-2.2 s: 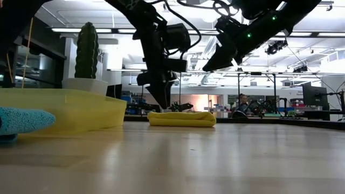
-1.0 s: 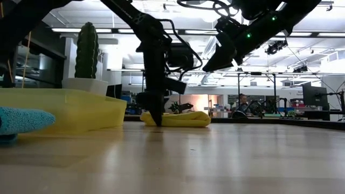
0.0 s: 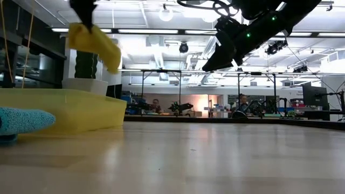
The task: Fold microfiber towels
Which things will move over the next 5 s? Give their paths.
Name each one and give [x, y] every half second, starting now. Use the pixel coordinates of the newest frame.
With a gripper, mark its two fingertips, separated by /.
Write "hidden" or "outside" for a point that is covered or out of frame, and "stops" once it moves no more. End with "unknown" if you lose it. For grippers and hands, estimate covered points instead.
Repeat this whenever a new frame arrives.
yellow microfiber towel: [96, 45] [93, 64] [90, 83] [80, 94] [65, 100] [49, 105] [43, 75] [43, 78] [44, 100] [45, 108] [46, 107]
robot's left gripper: [89, 32]/[89, 32] [76, 54]/[76, 54] [84, 68]/[84, 68] [73, 88]/[73, 88] [40, 102]/[40, 102] [25, 112]/[25, 112] [54, 59]/[54, 59] [49, 61]/[49, 61] [32, 106]/[33, 106] [41, 110]/[48, 110] [93, 73]/[102, 70]
robot's right gripper: [204, 69]/[205, 70] [204, 69]/[205, 70] [204, 69]/[205, 70] [203, 68]/[205, 69] [202, 66]/[204, 67] [202, 66]/[203, 67] [202, 67]/[204, 67] [202, 68]/[203, 68] [197, 58]/[198, 58] [198, 62]/[200, 63] [199, 62]/[200, 63]

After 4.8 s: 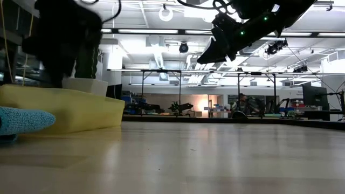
robot's left gripper: [63, 85]/[74, 80] [89, 91]/[93, 91] [87, 114]/[87, 114] [84, 112]/[84, 112] [80, 100]/[80, 100] [51, 106]/[51, 106] [32, 118]/[32, 118] [123, 27]/[123, 27] [138, 23]/[138, 23] [139, 1]/[139, 1] [140, 4]/[139, 2]
robot's right gripper: [198, 62]/[200, 63] [199, 63]/[201, 64] [199, 63]/[201, 64] [199, 63]/[201, 64] [200, 65]/[202, 66] [200, 65]/[202, 66] [200, 65]/[202, 66] [202, 35]/[203, 37] [203, 14]/[203, 17] stops

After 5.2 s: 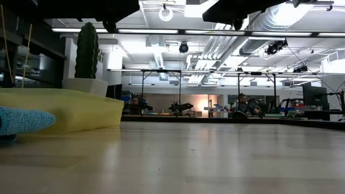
robot's left gripper: [140, 7]/[139, 3] [145, 14]/[145, 6] [149, 18]/[151, 12] [152, 24]/[153, 16] stops
robot's right gripper: [203, 16]/[204, 18] [203, 16]/[204, 18] [209, 4]/[208, 9] [335, 27]/[329, 33] outside outside outside outside outside outside outside

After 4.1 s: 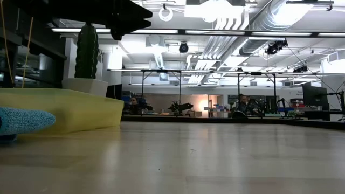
yellow microfiber towel: hidden hidden hidden hidden [319, 32] [177, 80] [245, 117] [256, 120] [251, 117] [259, 119] [264, 127]
robot's left gripper: [151, 23]/[153, 16] [151, 23]/[153, 16] [151, 23]/[153, 16] [151, 23]/[153, 16] [151, 23]/[153, 16] [151, 30]/[152, 24] [150, 31]/[152, 24] [171, 57]/[173, 53] [194, 112]/[196, 114] [181, 130]/[181, 133] [180, 131]/[180, 133]
robot's right gripper: outside outside outside outside [274, 3]/[274, 3] [216, 13]/[216, 13] [268, 66]/[268, 66] [307, 87]/[307, 87] [286, 66]/[286, 66] [296, 73]/[296, 73] outside

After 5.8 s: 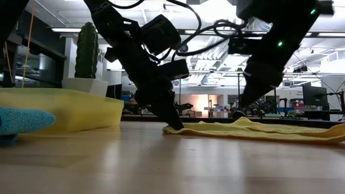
yellow microfiber towel: [264, 131] [264, 131] [264, 131] [265, 130] [266, 129] [271, 128] [269, 129] [267, 131] stops
robot's left gripper: [180, 131]/[181, 133] [183, 130]/[183, 132] [183, 130]/[184, 132] [183, 130]/[183, 132] [181, 130]/[182, 133] [181, 130]/[182, 133] [181, 130]/[182, 133] [181, 130]/[182, 133] [183, 124]/[182, 127] [193, 81]/[193, 81] outside
robot's right gripper: [241, 107]/[243, 102] [217, 115]/[217, 112] [215, 128]/[214, 125] [216, 123]/[216, 122] [241, 101]/[241, 101] [286, 108]/[286, 108] [297, 108]/[297, 108] [308, 110]/[312, 107] [266, 103]/[266, 106] [245, 101]/[249, 102] [218, 115]/[224, 115]

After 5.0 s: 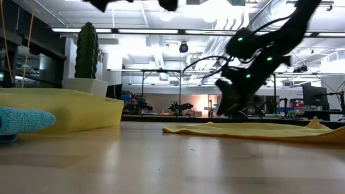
yellow microfiber towel: [266, 131] [262, 131] [252, 130] [248, 130] [246, 130] [244, 129] [239, 129] [234, 129] [231, 128] stops
robot's left gripper: outside outside outside outside outside outside outside [151, 7]/[150, 1] [179, 66]/[179, 64] [171, 95]/[167, 95] [158, 125]/[150, 131]
robot's right gripper: [218, 115]/[224, 115] [213, 119]/[214, 119] [191, 122]/[191, 122] [173, 104]/[173, 104] [209, 123]/[209, 123] [195, 123]/[195, 123] [174, 124]/[174, 124] [216, 109]/[216, 109] [236, 67]/[236, 67] [237, 61]/[237, 61] [237, 61]/[237, 61]

